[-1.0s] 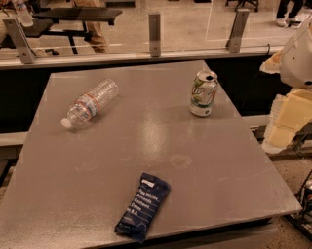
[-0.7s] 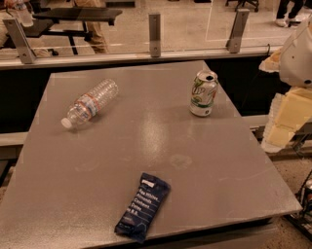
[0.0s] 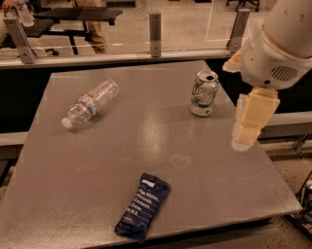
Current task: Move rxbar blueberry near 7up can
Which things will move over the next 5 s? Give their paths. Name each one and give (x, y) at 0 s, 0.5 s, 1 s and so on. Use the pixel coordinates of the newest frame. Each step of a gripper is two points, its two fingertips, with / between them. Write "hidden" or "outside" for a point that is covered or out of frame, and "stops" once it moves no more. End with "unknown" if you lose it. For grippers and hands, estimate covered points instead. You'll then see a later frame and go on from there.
dark blue RXBAR blueberry bar: (143, 207) (143, 207) (143, 207) (143, 207) (143, 207) (143, 207) (142, 206) (141, 201) (141, 188) (156, 157) (168, 132)
robot gripper: (238, 148)/(224, 69) (217, 167)/(188, 85) (203, 190)/(159, 106) (191, 217)/(131, 136) (180, 235)/(109, 159) (169, 238)/(101, 174) (156, 230)/(109, 188) (147, 217)/(123, 195) (145, 204)/(130, 186) (159, 171)/(146, 151) (168, 143)/(159, 124)

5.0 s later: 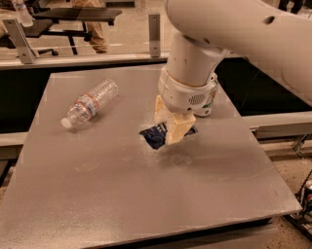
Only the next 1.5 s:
dark blue RXBAR blueberry bar: (168, 132) (181, 127) (191, 126) (199, 128)
robot gripper: (168, 143)/(159, 124) (180, 137)/(172, 120) (190, 136)/(183, 120) (198, 137)/(191, 121)

